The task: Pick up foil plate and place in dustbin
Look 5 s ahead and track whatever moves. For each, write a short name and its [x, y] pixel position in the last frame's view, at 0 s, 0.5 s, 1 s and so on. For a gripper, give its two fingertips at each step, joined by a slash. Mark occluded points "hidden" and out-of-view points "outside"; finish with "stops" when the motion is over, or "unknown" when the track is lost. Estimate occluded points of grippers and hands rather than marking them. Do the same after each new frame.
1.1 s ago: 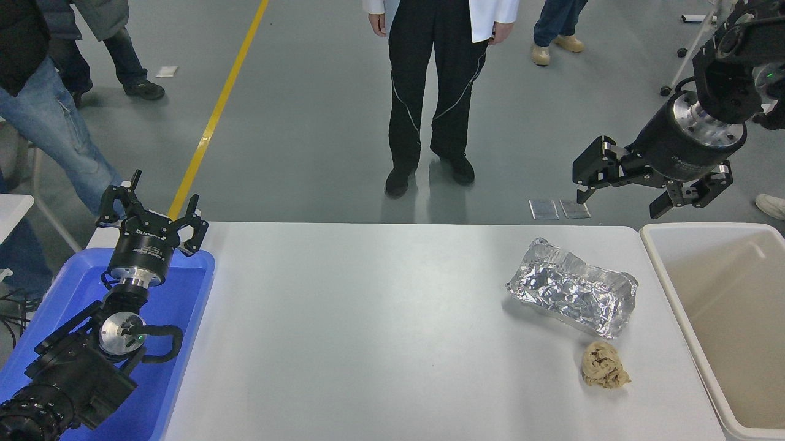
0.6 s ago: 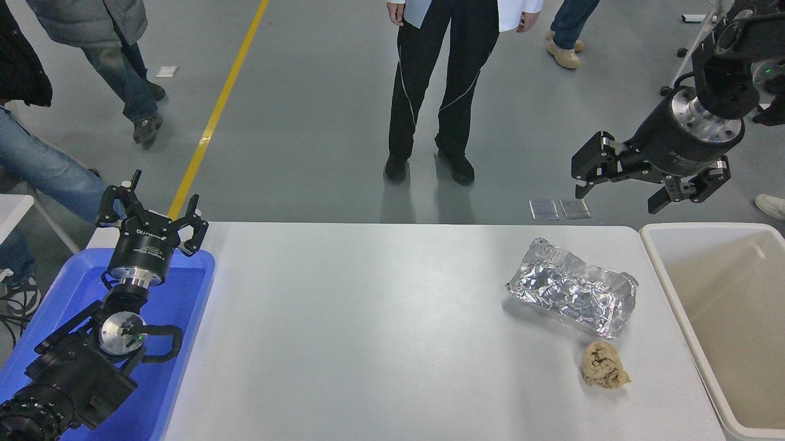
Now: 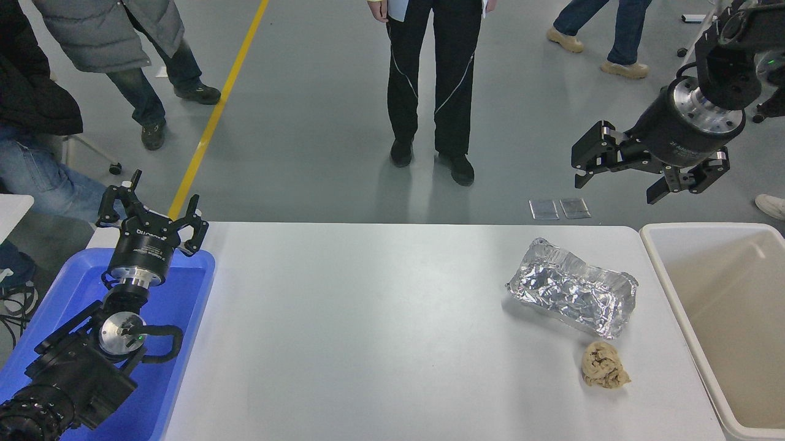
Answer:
aluminum foil tray: [572, 288] [572, 288] [572, 288] [572, 288] [572, 288] [572, 288] [579, 290] [588, 279] [579, 254] [560, 227] [573, 201]
robot's right gripper: [587, 185]/[654, 199] [587, 182]/[651, 197] [582, 215]/[640, 235] [598, 244]/[651, 261] [613, 284]/[663, 301] [618, 307]/[661, 324] [635, 324]/[635, 324] [637, 317]/[637, 317] [630, 285]/[630, 285] [624, 246]/[624, 246] [633, 221]/[633, 221]

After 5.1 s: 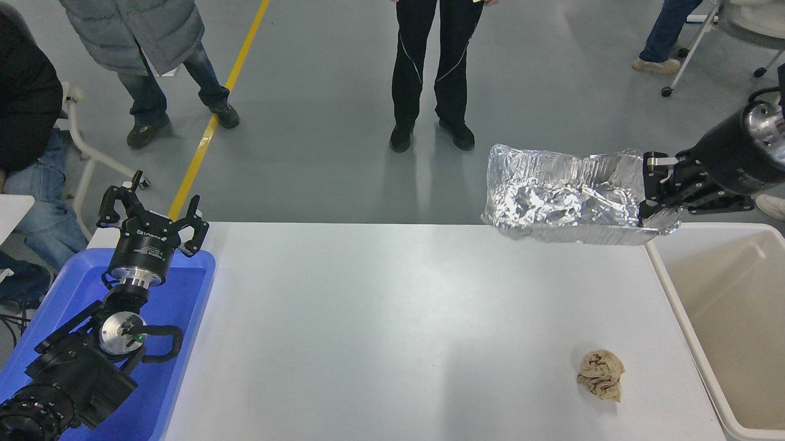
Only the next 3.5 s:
aluminum foil tray: [579, 195] [717, 174] [776, 200] [774, 254] [767, 287] [751, 324] hidden hidden
robot's right gripper: [655, 213]/[655, 213] outside outside outside outside outside outside [778, 284]/outside

